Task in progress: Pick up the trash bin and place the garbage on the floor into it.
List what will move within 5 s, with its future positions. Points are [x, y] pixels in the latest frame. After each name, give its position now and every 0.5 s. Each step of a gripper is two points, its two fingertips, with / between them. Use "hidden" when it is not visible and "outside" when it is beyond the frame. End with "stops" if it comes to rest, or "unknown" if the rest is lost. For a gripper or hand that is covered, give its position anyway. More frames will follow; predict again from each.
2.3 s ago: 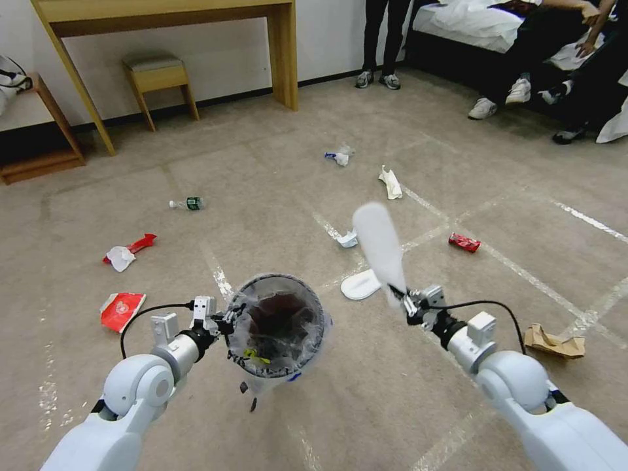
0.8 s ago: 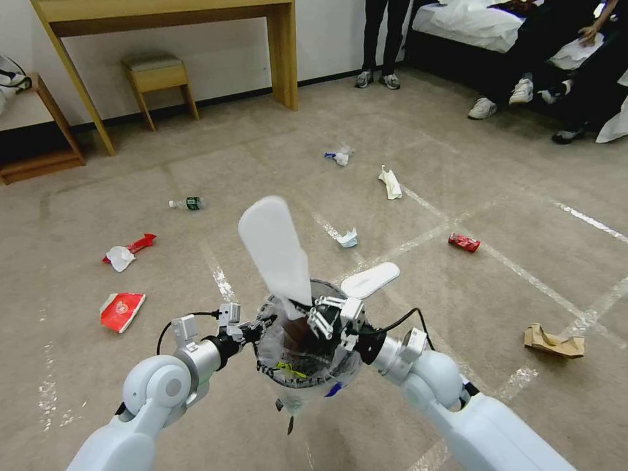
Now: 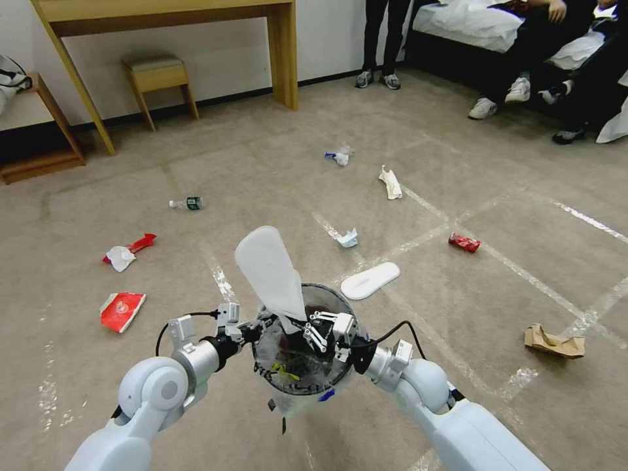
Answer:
mesh trash bin with plastic liner: [305, 345] [306, 345] [308, 344] [310, 341] [309, 340] [311, 340] [317, 341] [320, 343] [321, 342] [323, 341] [325, 346]
white slipper: [272, 277] [276, 285] [291, 299] [322, 313] [333, 315] [343, 315] [358, 307] [350, 311] [345, 321] [345, 332] [342, 346]
robot's left gripper: [276, 317]/[276, 317] [277, 318]/[277, 318] [277, 318]/[277, 318] [277, 315]/[277, 315] [276, 316]/[277, 316] [277, 315]/[277, 315] [281, 318]/[281, 318] [286, 321]/[286, 320] [285, 321]/[285, 321] [286, 321]/[287, 321] [287, 327]/[287, 326]
robot's right gripper: [286, 309]/[286, 310] [292, 307]/[285, 318] [303, 295]/[282, 331] [309, 292]/[285, 334] [316, 293]/[292, 334] [325, 291]/[303, 336] [340, 281]/[322, 329] [328, 284]/[314, 334] [323, 297]/[314, 350] [335, 300]/[329, 354] [333, 289]/[323, 341]

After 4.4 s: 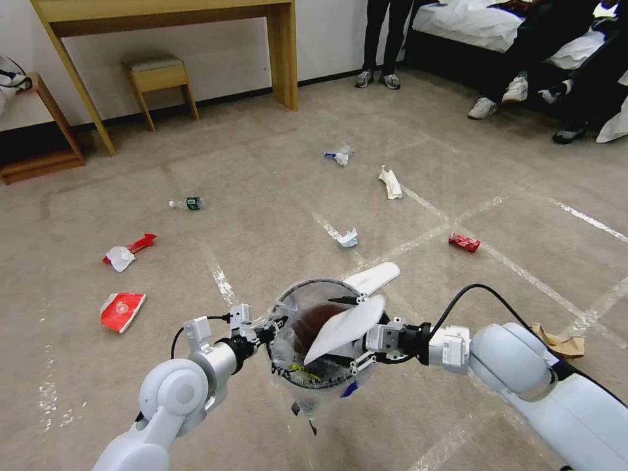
mesh trash bin with plastic liner: [323, 340] [325, 345] [325, 347] [322, 342] [319, 337] [317, 334] [314, 330] stops
white slipper: [345, 329] [342, 343] [340, 350] [338, 345] [337, 340] [334, 336] [332, 333] [329, 331] stops
brown paper bag: [554, 342] [554, 342] [554, 342] [554, 342] [554, 342] [554, 342] [554, 342] [554, 342] [554, 342] [554, 342] [520, 322]
robot's left gripper: [286, 320]/[286, 320] [287, 326]/[287, 326] [287, 324]/[288, 324] [279, 321]/[280, 321] [280, 312]/[280, 312] [278, 311]/[279, 311] [277, 305]/[277, 305] stops
robot's right gripper: [334, 301]/[328, 355] [334, 291]/[326, 344] [348, 268]/[333, 321] [384, 243]/[355, 286] [429, 253]/[393, 284] [462, 256]/[420, 282] [512, 271]/[461, 285] [563, 302]/[501, 304] [574, 313]/[510, 312] [571, 311]/[508, 311] [578, 311]/[514, 311]

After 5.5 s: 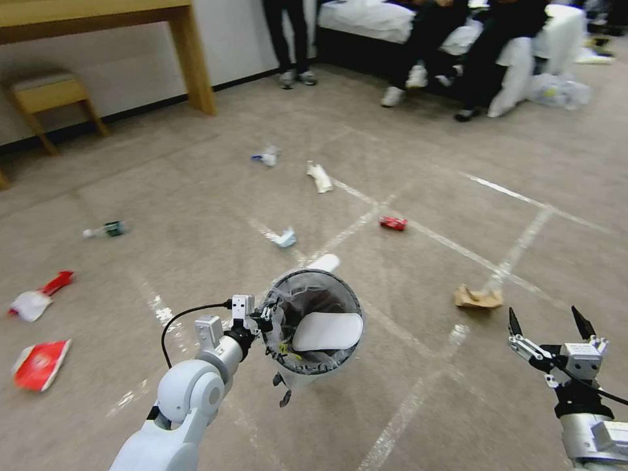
brown paper bag: [478, 297] [470, 294] [463, 291] [464, 295] [467, 305] [478, 331] [490, 357] [493, 362] [493, 362] [495, 367] [496, 370]
robot's right gripper: [575, 311]/[512, 310] [571, 311]/[509, 311] [564, 312]/[503, 312] [559, 310]/[499, 312] [559, 309]/[499, 311] [560, 310]/[500, 312] [558, 317]/[500, 317] [554, 314]/[500, 315] [541, 311]/[489, 313] [537, 311]/[486, 315] [549, 315]/[498, 318]

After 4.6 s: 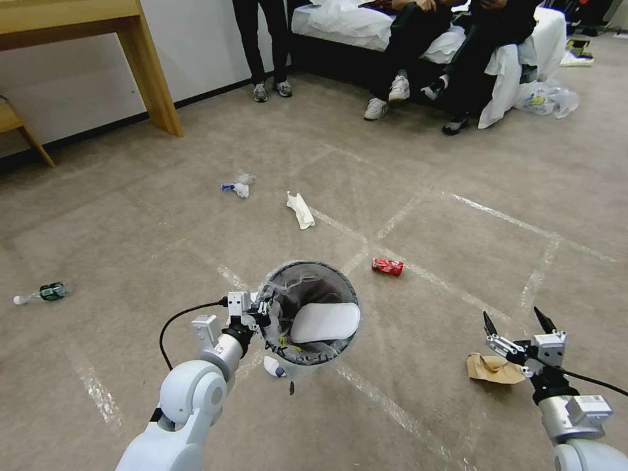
robot's right gripper: [538, 310]/[487, 314] [548, 316]/[499, 318] [544, 314]/[499, 325] [532, 299]/[501, 326] [509, 315]/[502, 354] [509, 334]/[512, 376] [509, 342]/[513, 384] [495, 342]/[494, 381] [492, 350]/[491, 389] [489, 355]/[487, 393] [485, 356]/[482, 392]

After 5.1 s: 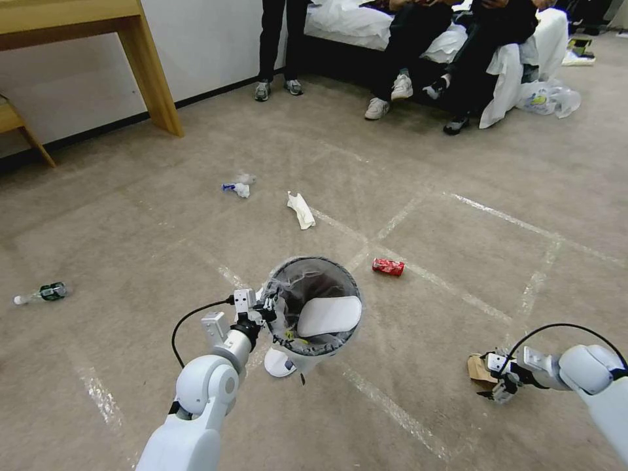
mesh trash bin with plastic liner: [312, 312] [314, 311] [314, 309] [314, 309] [314, 309] [314, 308] [315, 310] [316, 309] [316, 309] [317, 312] [318, 323]
white slipper: [330, 316] [331, 314] [330, 313] [330, 313] [330, 313] [330, 312] [331, 314] [331, 313] [332, 313] [332, 317] [332, 330]
brown paper bag: [496, 370] [496, 370] [496, 370] [496, 370] [496, 370] [496, 370] [493, 365] [493, 364] [494, 365] [485, 349] [462, 308]
robot's left gripper: [276, 290]/[277, 290] [278, 288]/[278, 288] [278, 287]/[279, 287] [278, 288]/[279, 288] [279, 288]/[279, 288] [279, 287]/[279, 287] [279, 288]/[279, 288] [281, 289]/[281, 289] [281, 287]/[282, 287] [285, 291]/[286, 291] [284, 301]/[284, 301]
robot's right gripper: [484, 357]/[480, 392] [482, 357]/[478, 391] [485, 356]/[479, 388] [486, 353]/[479, 384] [487, 350]/[479, 380] [487, 352]/[480, 381] [487, 363]/[483, 375] [484, 365]/[484, 365] [493, 371]/[493, 371] [496, 355]/[496, 355] [463, 314]/[463, 314]

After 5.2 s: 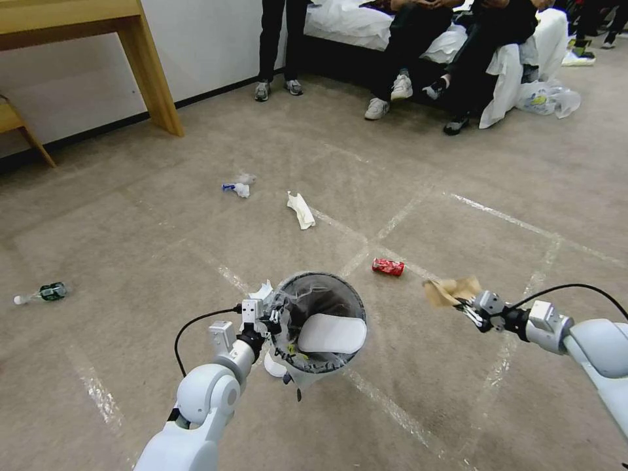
mesh trash bin with plastic liner: [318, 328] [314, 330] [319, 329] [330, 329] [341, 329] [347, 331] [347, 330] [345, 329] stops
white slipper: [332, 335] [329, 337] [333, 335] [343, 336] [353, 338] [358, 340] [360, 337] stops
brown paper bag: [452, 291] [425, 265] [395, 251] [372, 275] [348, 299] [340, 313] [329, 322] [319, 330] [322, 335] [328, 339] [329, 341]
robot's left gripper: [282, 302]/[283, 302] [280, 304]/[281, 304] [286, 303]/[286, 303] [298, 302]/[299, 302] [311, 302]/[311, 302] stops
robot's right gripper: [445, 298]/[445, 298] [422, 274]/[422, 274] [390, 264]/[390, 264] [350, 288]/[350, 288] [338, 317]/[338, 317] [339, 329]/[339, 329] [334, 332]/[334, 332] [319, 343]/[319, 343] [332, 327]/[326, 341] [346, 311]/[332, 340] [358, 297]/[339, 336]

